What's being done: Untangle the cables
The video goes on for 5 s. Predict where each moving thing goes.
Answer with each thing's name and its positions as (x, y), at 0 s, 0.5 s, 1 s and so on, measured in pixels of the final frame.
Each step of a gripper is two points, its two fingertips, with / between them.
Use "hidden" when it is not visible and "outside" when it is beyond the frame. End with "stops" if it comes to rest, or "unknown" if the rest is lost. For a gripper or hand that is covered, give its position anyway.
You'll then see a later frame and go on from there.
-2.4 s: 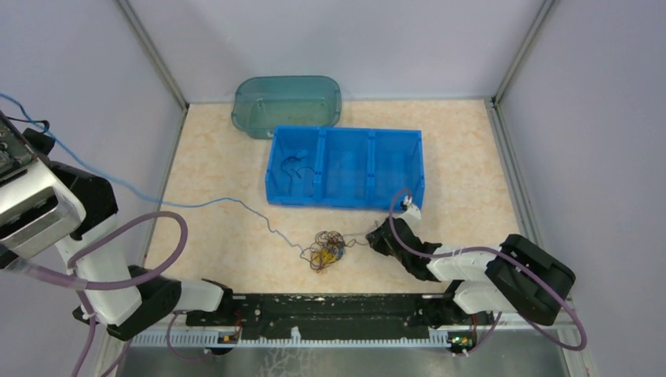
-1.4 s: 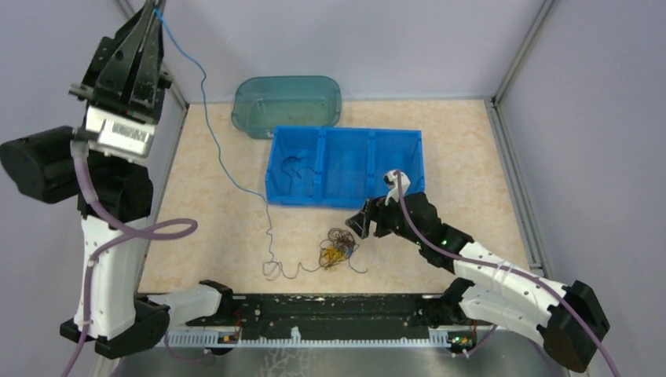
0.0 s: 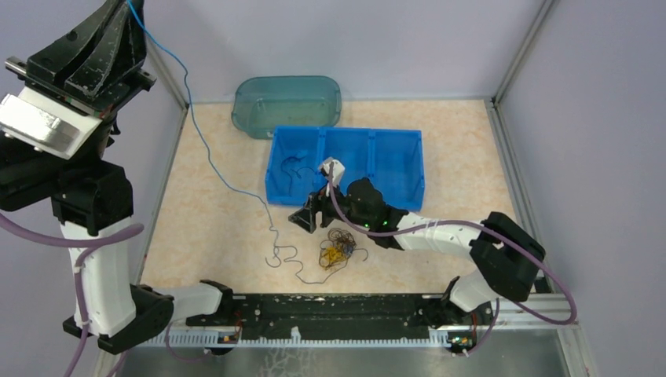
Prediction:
long blue cable: (224, 177) (219, 160) (214, 163) (192, 155) (200, 136) (245, 106) (281, 85) (279, 105) (291, 111) (294, 139) (297, 157)
thin dark cable: (331, 260) (324, 265) (320, 269) (322, 264) (331, 255) (341, 246) (344, 241) stops
robot's left gripper: outside outside outside outside outside outside (269, 10)/(269, 10) (279, 21)/(279, 21) (282, 44)/(282, 44) (288, 72)/(288, 72) (290, 114)/(290, 114)
robot's right gripper: (288, 218)/(302, 206) (277, 258)/(282, 250) (280, 265)/(283, 261) (297, 248)/(297, 248) (337, 239)/(338, 239) (353, 224)/(353, 224) (358, 218)/(358, 218) (360, 218)/(360, 218) (365, 215)/(365, 215) stops

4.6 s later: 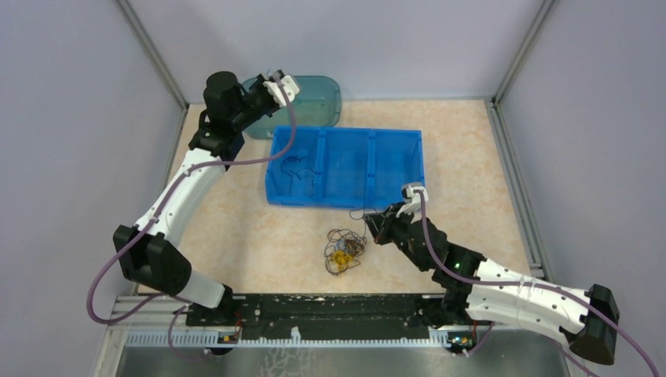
long blue cable: (296, 146) (298, 161) (298, 170) stops
thin dark cable: (348, 237) (348, 237) (347, 236) (342, 223) (335, 211) (333, 207) (332, 205) (333, 190) (330, 173) (314, 160) (301, 138)
robot's left gripper: (289, 81)/(289, 81) (291, 119)/(291, 119) (296, 136)/(304, 150) (303, 139)/(309, 169) (320, 205)/(322, 233) (336, 204)/(338, 219) (337, 212)/(337, 212) (333, 183)/(333, 183) (329, 163)/(329, 163) (293, 146)/(293, 146) (286, 135)/(286, 135)
robot's right gripper: (364, 214)/(365, 214) (364, 212)/(364, 212) (362, 208)/(363, 208) (352, 200)/(353, 200) (320, 175)/(320, 175) (317, 170)/(317, 169) (325, 163)/(334, 161) (340, 205)/(357, 188) (319, 225)/(332, 208) (339, 199)/(363, 183) (353, 197)/(381, 186)

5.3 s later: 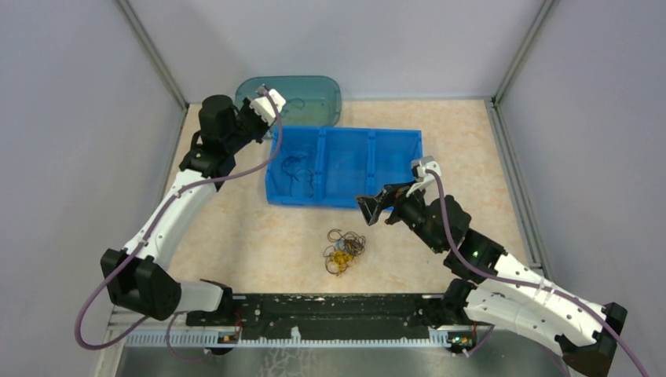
thin dark cable: (291, 123) (291, 124) (296, 149) (297, 156) (298, 162) (301, 173) stops
robot's left gripper: (272, 112)/(272, 112) (274, 116)/(274, 116) (276, 138)/(276, 138) (263, 126)/(263, 126) (293, 149)/(293, 149) (283, 159)/(283, 159) (281, 158)/(281, 158) (287, 154)/(301, 169) (287, 139)/(301, 166) (287, 185)/(294, 213) (304, 222)/(305, 244)
robot's right gripper: (356, 195)/(384, 185) (356, 195)/(383, 185) (357, 195)/(384, 185) (357, 196)/(384, 186) (357, 196)/(385, 186) (361, 194)/(389, 185) (359, 196)/(387, 187) (357, 197)/(385, 188) (353, 228)/(376, 223) (347, 247)/(363, 242) (355, 242)/(359, 241)

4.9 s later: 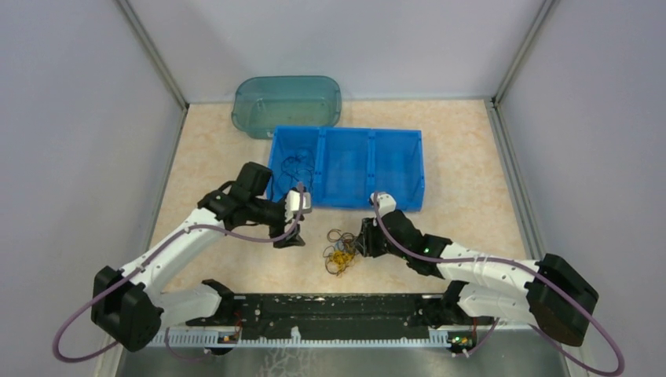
yellow and brown cable tangle: (342, 253) (342, 252) (340, 250) (333, 253) (331, 248) (325, 239) (315, 234) (315, 238) (311, 255) (313, 243) (312, 246)
long brown cable: (349, 244) (346, 242) (338, 239) (330, 242) (328, 238) (324, 229) (317, 223) (315, 229) (311, 242) (313, 232) (311, 226)
small coiled light blue cable: (341, 246) (338, 247) (333, 247) (323, 250) (322, 246) (318, 238) (311, 232) (313, 236) (309, 253) (311, 242) (310, 245)
robot's left gripper: (303, 220)/(304, 243) (312, 217)/(314, 237) (328, 219)/(328, 237) (327, 223)/(326, 238) (322, 229)/(322, 232) (320, 207)/(320, 207) (309, 206)/(309, 206) (303, 210)/(303, 210) (304, 214)/(304, 214) (307, 210)/(307, 210) (313, 185)/(313, 185)
robot's right gripper: (353, 243)/(360, 241) (355, 238)/(356, 238) (345, 232)/(345, 232) (338, 235)/(338, 235) (336, 233)/(337, 233) (340, 232)/(345, 228) (324, 206)/(342, 191) (316, 210)/(329, 196) (310, 219)/(320, 203) (303, 218)/(312, 205) (291, 225)/(302, 213)

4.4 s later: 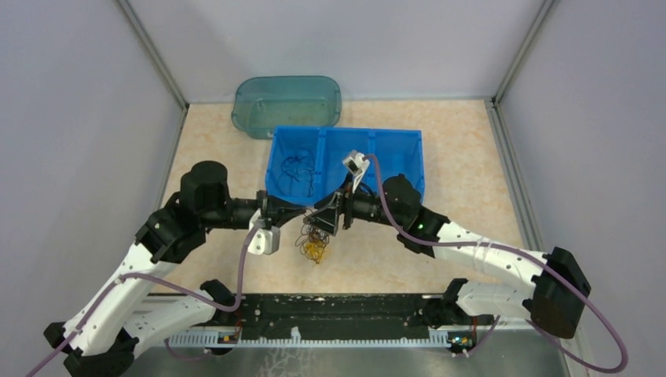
yellow and brown cable tangle: (313, 243) (311, 245) (318, 254) (329, 256) (335, 262) stops
long brown cable: (313, 232) (311, 228) (311, 210) (309, 186) (264, 145) (222, 98) (310, 128) (337, 128) (354, 144) (353, 150) (347, 170)
small coiled light blue cable: (311, 242) (309, 244) (314, 251) (320, 253) stops
robot's left gripper: (306, 211)/(306, 211) (314, 190)/(314, 190) (306, 148)/(306, 148) (295, 108)/(295, 108) (209, 64)/(209, 64) outside (284, 52)/(284, 52) (334, 82)/(334, 82) (350, 102)/(350, 102) (351, 94)/(351, 94) (345, 109)/(347, 126)
robot's right gripper: (304, 218)/(314, 205) (290, 224)/(301, 212) (302, 233)/(314, 223) (308, 234)/(320, 225) (324, 248)/(338, 242) (328, 247)/(344, 240) (336, 214)/(358, 207) (363, 197)/(388, 194) (380, 193)/(405, 193) stops

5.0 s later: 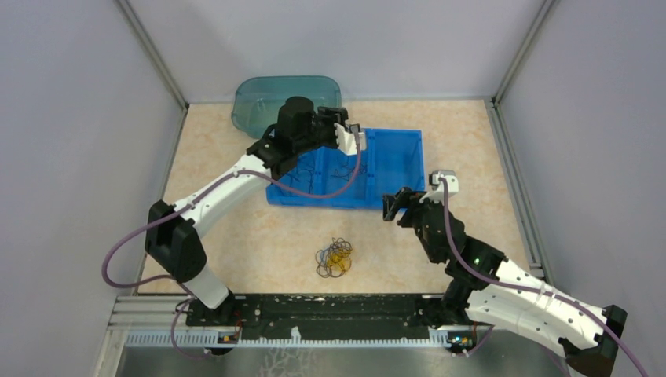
yellow and brown cable tangle: (335, 258) (335, 258) (335, 258) (335, 258) (333, 257) (325, 245) (315, 238) (309, 231) (303, 227) (292, 229) (281, 231)
small coiled light blue cable: (325, 255) (325, 255) (325, 255) (325, 255) (325, 255) (321, 248) (317, 248) (315, 248) (311, 248) (311, 252) (314, 241)
robot's left gripper: (345, 110)/(347, 128) (342, 104)/(341, 138) (319, 126)/(322, 158) (299, 194)/(299, 228) (298, 209)/(296, 240) (303, 212)/(302, 242) (308, 217)/(308, 239) (308, 220)/(308, 220) (299, 217)/(299, 217) (293, 216)/(293, 216) (273, 219)/(273, 219)
robot's right gripper: (384, 193)/(409, 194) (380, 196)/(404, 196) (365, 205)/(389, 203) (339, 248)/(353, 242) (338, 244)/(339, 244) (323, 229)/(324, 229) (308, 223)/(308, 223) (308, 228)/(318, 216) (338, 239)/(356, 233) (309, 255)/(327, 244) (316, 246)/(316, 246)

